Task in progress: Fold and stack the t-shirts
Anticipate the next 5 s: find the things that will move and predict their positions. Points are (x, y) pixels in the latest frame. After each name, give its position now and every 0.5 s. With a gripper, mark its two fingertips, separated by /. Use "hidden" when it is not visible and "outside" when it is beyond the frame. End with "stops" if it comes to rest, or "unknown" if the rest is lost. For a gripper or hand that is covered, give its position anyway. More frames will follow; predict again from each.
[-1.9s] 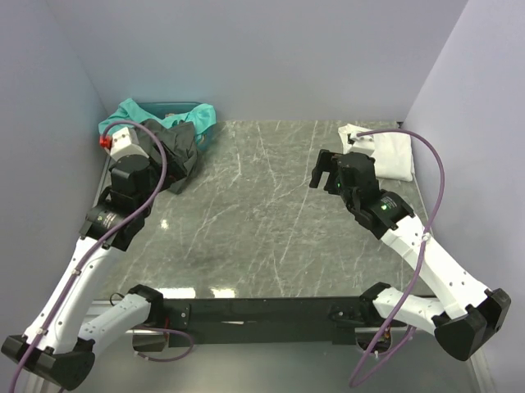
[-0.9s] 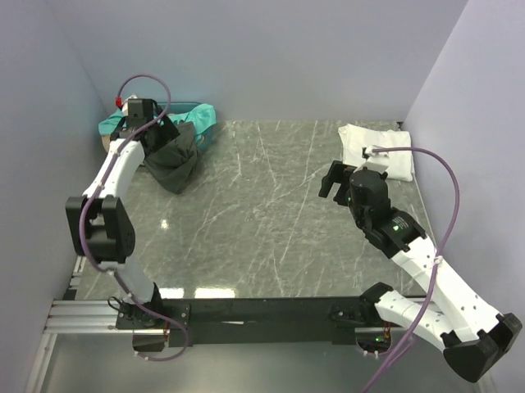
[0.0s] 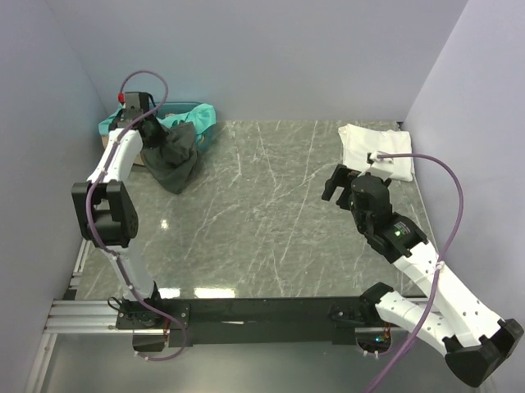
dark gray t-shirt: (170, 156) (212, 146) (257, 198) (255, 221) (255, 223) (255, 223) (255, 223) (257, 222) (267, 208) (263, 197) (272, 212)
robot's left gripper: (165, 141)/(165, 141) (208, 87)/(208, 87) (220, 132)/(235, 129) (210, 195)/(232, 188) (234, 220)/(256, 216) (235, 228)/(255, 225) (237, 232)/(252, 231) (240, 232)/(240, 232) (217, 192)/(217, 192) (178, 157)/(179, 157) (177, 191)/(188, 187)
robot's right gripper: (328, 181)/(356, 189) (323, 181)/(350, 187) (325, 180)/(352, 187) (309, 210)/(333, 213) (290, 220)/(311, 222) (284, 221)/(299, 222) (283, 222)/(296, 223) (288, 223)/(288, 223) (325, 175)/(325, 175) (351, 160)/(351, 160) (352, 194)/(352, 194)

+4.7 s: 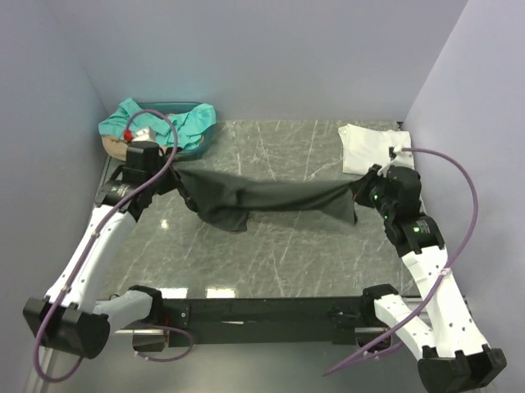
dark gray t-shirt: (258, 197) (279, 219) stops
robot's left gripper: (177, 178)/(180, 177) (179, 198)/(192, 193) (210, 237)/(224, 233) (210, 241)/(225, 236) (215, 232)/(215, 232) (210, 233)/(210, 233) (194, 238)/(209, 232) (212, 262)/(225, 258) (214, 258)/(224, 255) (214, 249)/(224, 246) (214, 238)/(224, 236)
robot's right gripper: (352, 183)/(352, 183) (349, 195)/(349, 195) (346, 201)/(346, 201) (345, 202)/(345, 202) (346, 202)/(346, 202) (349, 203)/(349, 203) stops

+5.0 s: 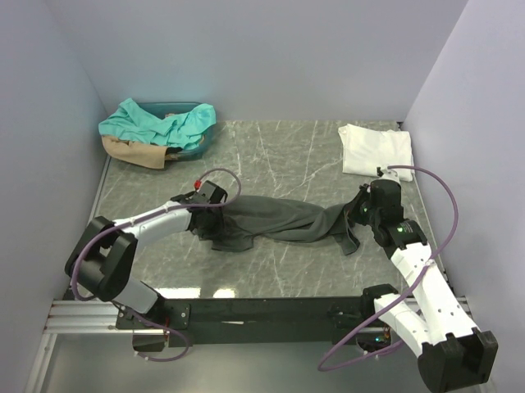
dark gray t-shirt: (281, 221) (281, 222) (281, 223) (281, 223) (281, 223) (277, 218) (263, 199) (260, 210) (263, 212) stops
robot's left gripper: (214, 238)/(224, 236) (213, 236)/(224, 233) (211, 249)/(220, 246) (211, 254)/(219, 252) (214, 254)/(218, 253) (214, 232)/(214, 232) (175, 126)/(175, 126) (176, 207)/(176, 207) (177, 210)/(177, 210) (175, 214)/(175, 214) (174, 217)/(174, 217)
robot's right gripper: (346, 206)/(346, 206) (346, 208)/(346, 208) (345, 208)/(345, 208) (345, 208)/(345, 208) (345, 208)/(345, 208) (349, 204)/(349, 204) (365, 163)/(365, 163) (345, 225)/(354, 229) (325, 207)/(334, 210) (311, 190)/(320, 192) (307, 194)/(316, 196)

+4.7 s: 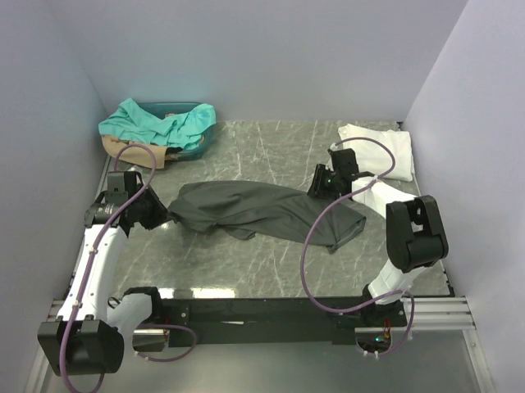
dark gray t-shirt: (263, 212) (264, 212) (264, 213) (262, 196) (245, 142) (258, 148) (268, 169) (259, 159) (272, 151) (276, 197) (269, 212)
robot's left gripper: (174, 216)/(174, 216) (173, 217)/(173, 217) (174, 220)/(174, 220) (177, 197)/(177, 197) (157, 71)/(157, 71) (130, 68)/(130, 68) (156, 88)/(156, 88) (169, 72)/(169, 72) (145, 98)/(145, 98) (163, 96)/(163, 96) (212, 120)/(225, 114)
robot's right gripper: (308, 194)/(317, 195) (309, 195)/(318, 197) (308, 201)/(309, 201) (311, 173)/(311, 173) (345, 81)/(345, 81) (409, 94)/(409, 94) (380, 116)/(380, 116) (381, 100)/(381, 100) (431, 135)/(431, 135) (429, 155)/(429, 155) (376, 144)/(380, 146)

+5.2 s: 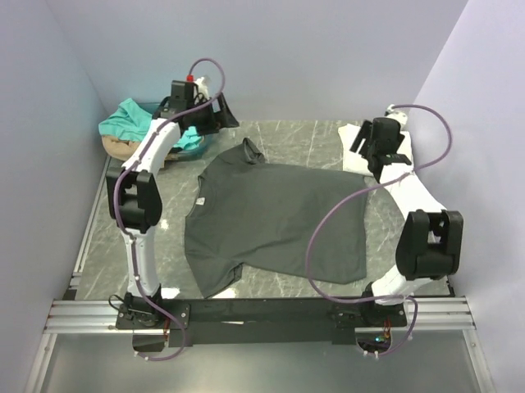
dark gray t-shirt: (271, 219) (271, 219) (271, 219) (271, 216) (268, 205) (266, 200) stops
robot's left gripper: (220, 131)/(239, 124) (210, 178)/(231, 170) (206, 212)/(227, 202) (207, 212)/(228, 202) (204, 191)/(226, 183) (206, 177)/(229, 171) (187, 214)/(208, 205) (186, 254)/(198, 247) (190, 255)/(196, 251) (190, 229)/(190, 229) (182, 218)/(182, 218)
robot's right gripper: (359, 144)/(379, 152) (342, 162)/(362, 171) (311, 203)/(330, 209) (309, 209)/(327, 216) (303, 197)/(321, 204) (300, 190)/(318, 196) (302, 184)/(320, 190) (305, 192)/(324, 199) (307, 199)/(326, 206) (315, 219)/(334, 227) (322, 246)/(342, 254)

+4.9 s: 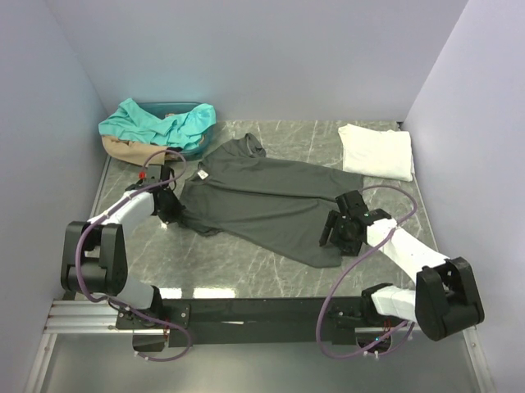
dark gray t-shirt: (270, 200) (270, 200) (270, 199) (270, 200) (270, 200) (270, 201) (270, 201) (270, 202) (271, 208) (270, 212) (271, 205)
robot's left gripper: (182, 218)/(182, 218) (183, 217)/(183, 217) (182, 217)/(182, 217) (182, 218)/(182, 218) (182, 219)/(182, 219) (183, 221)/(183, 221) (183, 222)/(183, 222) (182, 220)/(182, 220) (177, 219)/(177, 219) (176, 229)/(176, 229) (182, 197)/(182, 197)
robot's right gripper: (321, 244)/(340, 252) (325, 255)/(339, 261) (330, 242)/(332, 243) (333, 238)/(341, 241) (328, 260)/(336, 263) (328, 263)/(337, 267) (333, 264)/(334, 265) (333, 271)/(333, 271) (335, 284)/(335, 284) (335, 287)/(335, 287) (338, 272)/(338, 272)

